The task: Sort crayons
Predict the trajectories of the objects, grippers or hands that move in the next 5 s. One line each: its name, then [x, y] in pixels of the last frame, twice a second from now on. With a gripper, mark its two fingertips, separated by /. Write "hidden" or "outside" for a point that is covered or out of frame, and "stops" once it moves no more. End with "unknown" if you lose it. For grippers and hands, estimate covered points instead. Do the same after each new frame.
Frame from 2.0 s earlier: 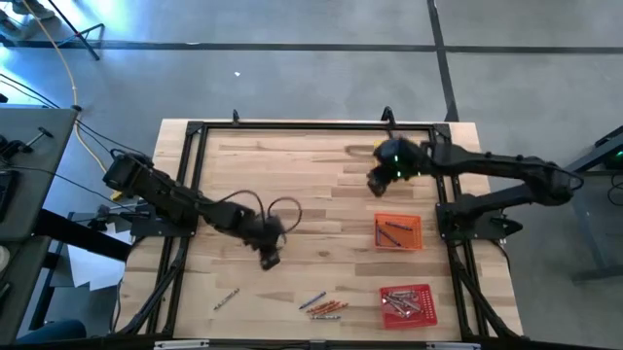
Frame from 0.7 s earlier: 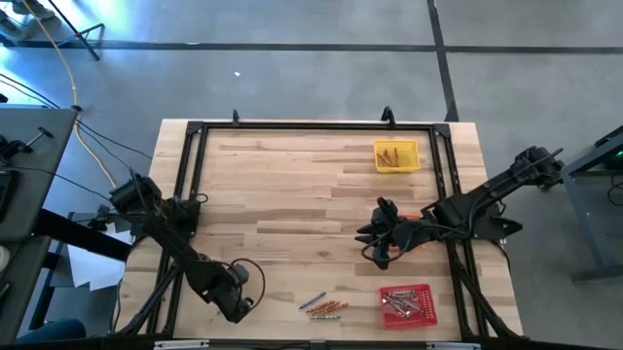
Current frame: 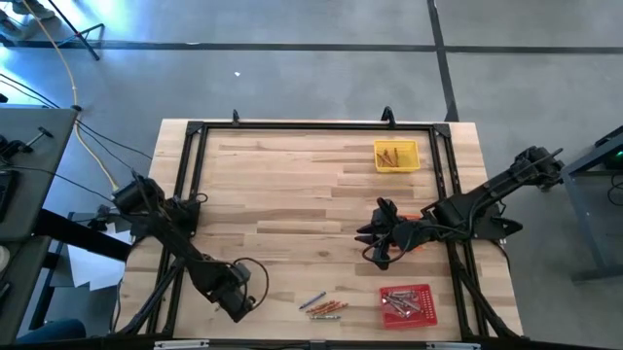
grey-green crayon: [227, 300] hidden [321, 224] [326, 226] [330, 227] [331, 227] [330, 225] [331, 221] [337, 231] [346, 259] [356, 287]
robot's left gripper: [229, 297]/[230, 297] [274, 257]/[274, 257] [321, 223]/[321, 223] [324, 222]/[324, 222] [331, 227]/[331, 227] [333, 229]/[333, 229] [333, 229]/[333, 229] [334, 230]/[336, 236] [329, 232]/[332, 243] [323, 243]/[325, 254] [309, 255]/[310, 264]
robot's right gripper: [356, 238]/[357, 232] [359, 230]/[361, 224] [347, 206]/[350, 200] [329, 228]/[330, 221] [328, 235]/[328, 228] [328, 234]/[328, 228] [328, 227]/[328, 227] [331, 218]/[331, 218] [338, 218]/[338, 218] [351, 233]/[352, 232] [360, 256]/[362, 251]

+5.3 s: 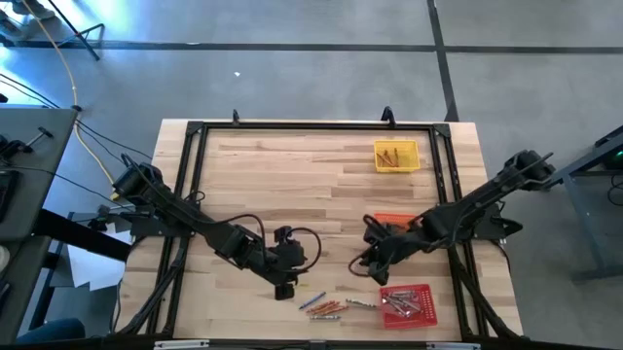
grey-green crayon: [361, 304] [361, 304] [361, 304] hidden hidden hidden hidden hidden [374, 247] stops
robot's left gripper: [308, 261]/[308, 271] [314, 270]/[316, 280] [317, 284]/[317, 294] [313, 291]/[313, 302] [313, 291]/[313, 301] [313, 291]/[313, 301] [313, 291]/[313, 301] [313, 290]/[313, 301] [307, 297]/[307, 308] stops
robot's right gripper: [361, 263]/[362, 258] [364, 281]/[365, 276] [363, 292]/[363, 286] [359, 302]/[359, 296] [360, 306]/[360, 299] [358, 306]/[359, 300] [358, 303]/[358, 303] [358, 293]/[358, 293] [365, 267]/[365, 267] [373, 269]/[373, 269] [369, 273]/[369, 273]

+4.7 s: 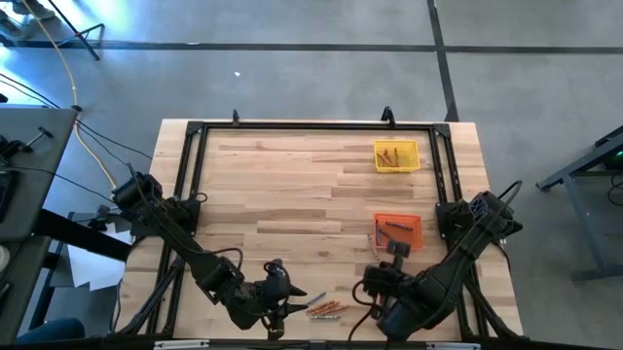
robot's left gripper: [307, 296]/[308, 307] [310, 286]/[311, 296] [331, 269]/[333, 279] [329, 288]/[329, 298] [315, 290]/[316, 299] [311, 301]/[312, 310] [309, 299]/[310, 308] [307, 293]/[307, 302] [305, 289]/[305, 297] [304, 292]/[305, 294] [307, 296]/[307, 296]
robot's right gripper: [372, 270]/[372, 270] [370, 274]/[370, 274] [369, 272]/[369, 272] [373, 279]/[373, 279] [377, 285]/[377, 285] stops

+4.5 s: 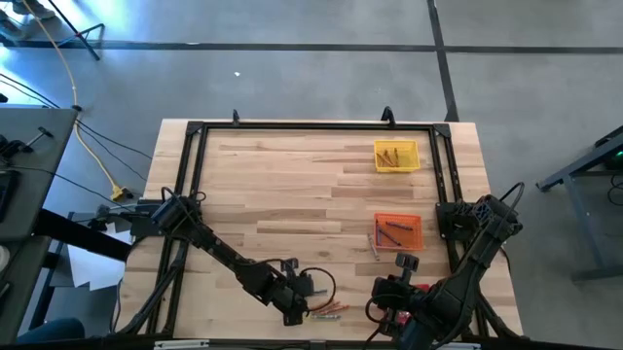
blue crayon: [312, 295] [314, 293] [316, 292] [318, 290] [335, 285] [359, 262] [379, 248] [398, 235] [404, 228] [402, 226] [398, 228]
robot's left gripper: [304, 292]/[305, 294] [307, 296]/[307, 296] [309, 295]/[309, 295] [311, 289]/[311, 289] [330, 286]/[330, 286] [355, 260]/[355, 260] [381, 231]/[381, 231] [399, 233]/[399, 233] [396, 228]/[396, 228] [395, 228]/[395, 228] [392, 228]/[393, 233]
robot's right gripper: [377, 284]/[377, 284] [378, 285]/[378, 285] [378, 285]/[378, 285] [378, 285]/[378, 285] [384, 281]/[384, 281] [407, 272]/[407, 272] [424, 257]/[424, 257] stops

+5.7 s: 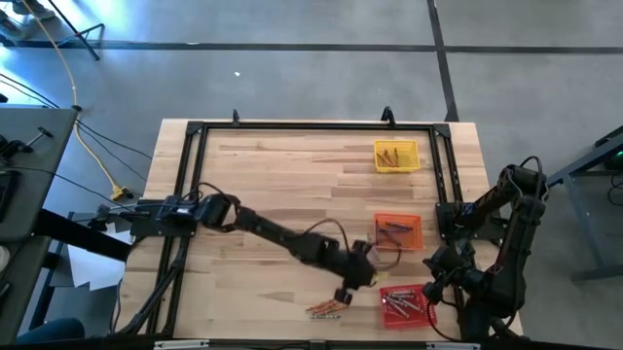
robot's left gripper: [373, 276]/[370, 282] [346, 260]/[345, 266] [322, 261]/[321, 267] [301, 266]/[301, 272] [292, 276]/[293, 283] [290, 279]/[292, 286] stops
robot's right gripper: [425, 259]/[425, 259] [406, 265]/[407, 264] [382, 269]/[388, 262] [377, 266]/[385, 261] [376, 269]/[384, 263] [374, 268]/[382, 263] [372, 263]/[379, 258] [374, 261]/[382, 257] [370, 256]/[378, 253] [369, 259]/[376, 256] [369, 261]/[376, 258]

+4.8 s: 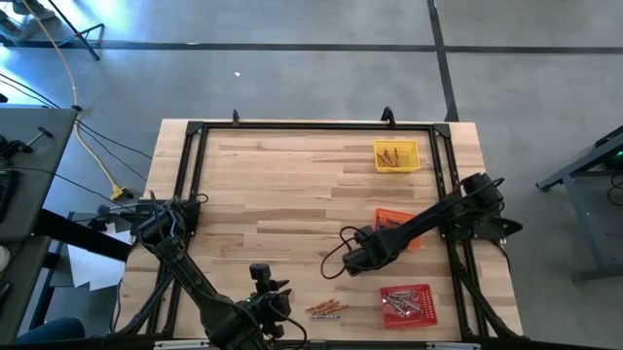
robot's left gripper: [289, 281]/[291, 288] [289, 281]/[291, 288] [289, 281]/[291, 288] [289, 281]/[291, 288] [289, 281]/[290, 288] [288, 281]/[290, 288] [301, 257]/[305, 263] [311, 225]/[314, 230] [311, 227]/[314, 233] [309, 235]/[313, 241] [307, 248]/[310, 255]
robot's right gripper: [368, 260]/[374, 257] [370, 259]/[374, 257] [371, 259]/[371, 259] [368, 258]/[368, 258] [367, 259]/[367, 259] [373, 267]/[373, 267] [402, 296]/[402, 296] [416, 314]/[416, 314] [416, 316]/[416, 316] stops

